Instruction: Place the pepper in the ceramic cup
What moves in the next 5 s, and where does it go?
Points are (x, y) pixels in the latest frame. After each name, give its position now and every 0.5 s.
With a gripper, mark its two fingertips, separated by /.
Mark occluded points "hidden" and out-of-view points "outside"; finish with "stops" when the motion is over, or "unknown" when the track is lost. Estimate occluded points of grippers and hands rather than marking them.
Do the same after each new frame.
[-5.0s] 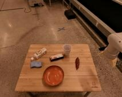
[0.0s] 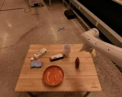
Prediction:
robot's right gripper: (91, 56)/(78, 52) (85, 56)/(73, 52) (84, 55)/(72, 53) (83, 55)/(71, 54) (81, 56)/(70, 57) (81, 56)/(70, 57) (82, 57)/(71, 58) (84, 59)/(72, 59) (82, 62)/(71, 61) (81, 63)/(70, 63) (78, 62)/(73, 62)

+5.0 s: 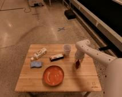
dark red pepper: (77, 63) (77, 60) (76, 58) (76, 55) (75, 52) (74, 50) (74, 47) (73, 44) (72, 41) (72, 39) (71, 36)
robot's right gripper: (78, 62)/(73, 62) (77, 58)/(76, 58) (78, 53)/(77, 53) (78, 49)/(77, 49) (76, 46)/(75, 46) (75, 42)/(74, 42) (72, 41)/(72, 41) (72, 40)/(71, 40) (71, 38)/(70, 39) (71, 37)/(70, 37) (70, 37)/(69, 37)

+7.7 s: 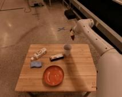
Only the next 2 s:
dark red pepper: (72, 34) (72, 39) (69, 43) (68, 43) (67, 43)
robot's right gripper: (71, 34)/(71, 35) (71, 39)/(70, 40) (68, 43)/(67, 44) (66, 42)/(64, 43) (69, 42)/(63, 45)

